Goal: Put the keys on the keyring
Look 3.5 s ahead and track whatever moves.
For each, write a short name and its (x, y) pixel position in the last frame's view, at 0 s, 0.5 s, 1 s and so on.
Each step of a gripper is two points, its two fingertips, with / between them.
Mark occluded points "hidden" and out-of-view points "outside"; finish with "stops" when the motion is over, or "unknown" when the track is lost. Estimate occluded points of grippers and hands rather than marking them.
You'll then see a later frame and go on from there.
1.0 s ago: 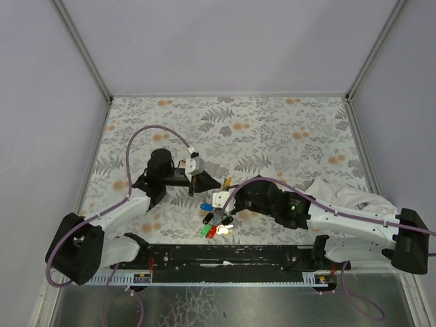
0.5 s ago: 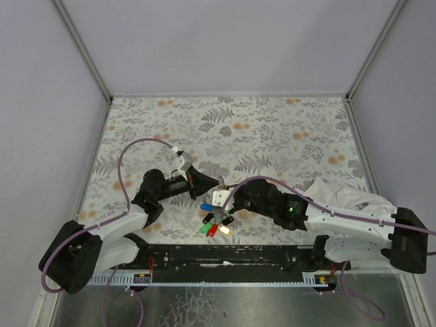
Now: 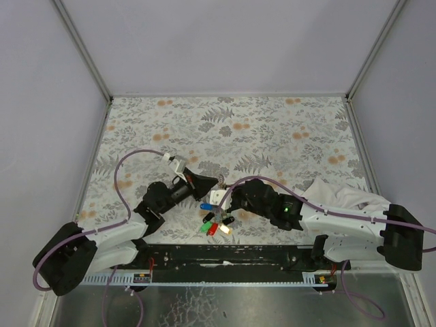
keyring with blue handle and colourful tagged keys: (218, 210) (216, 202) (206, 167) (214, 159) (228, 177) stops
robot's left gripper: (217, 178)/(217, 178) (199, 164)/(204, 167) (174, 160)/(187, 162) (173, 162)/(187, 164) (177, 168)/(195, 170) (168, 171)/(186, 167) (138, 165)/(156, 157) (127, 168)/(147, 163)
robot's right gripper: (223, 186)/(223, 186) (221, 181)/(221, 181) (208, 139)/(208, 139) (236, 170)/(236, 170) (251, 199)/(252, 198) (252, 183)/(269, 174) (290, 168)/(316, 161) (304, 170)/(331, 165)

